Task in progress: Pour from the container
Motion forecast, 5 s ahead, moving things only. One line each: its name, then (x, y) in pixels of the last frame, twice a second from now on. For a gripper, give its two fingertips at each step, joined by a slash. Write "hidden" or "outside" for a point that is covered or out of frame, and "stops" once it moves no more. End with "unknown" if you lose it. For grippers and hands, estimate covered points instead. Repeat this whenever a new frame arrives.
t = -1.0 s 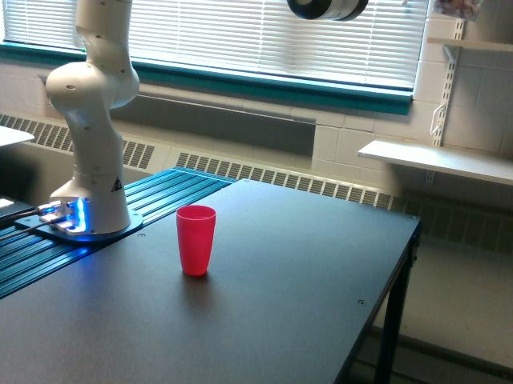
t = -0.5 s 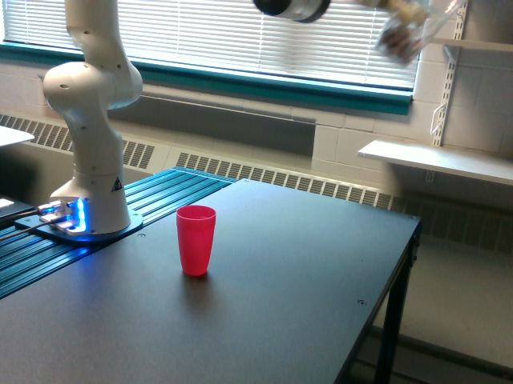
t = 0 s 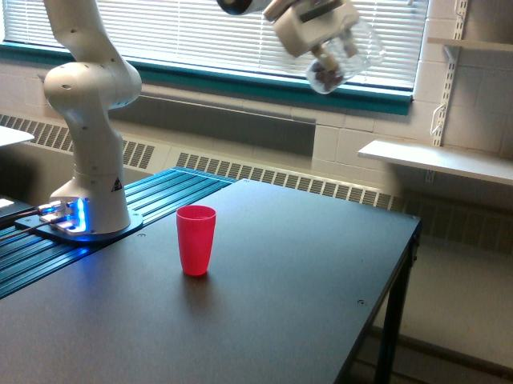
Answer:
clear plastic cup: (345, 58) (295, 82) (254, 120) (237, 132) (231, 130) (221, 131) (210, 138) (199, 149) (196, 160) (197, 164) (194, 165)
small reddish candies: (326, 76) (278, 91) (241, 124) (226, 133) (221, 132) (213, 133) (206, 140) (195, 150) (192, 166) (195, 172) (192, 179)
gripper: (349, 58)/(351, 56) (299, 83)/(301, 81) (246, 135)/(249, 134) (237, 137)/(240, 135) (231, 135)/(234, 134) (221, 134)/(223, 133) (210, 139)/(213, 138) (197, 150)/(201, 150) (192, 160)/(196, 159) stops

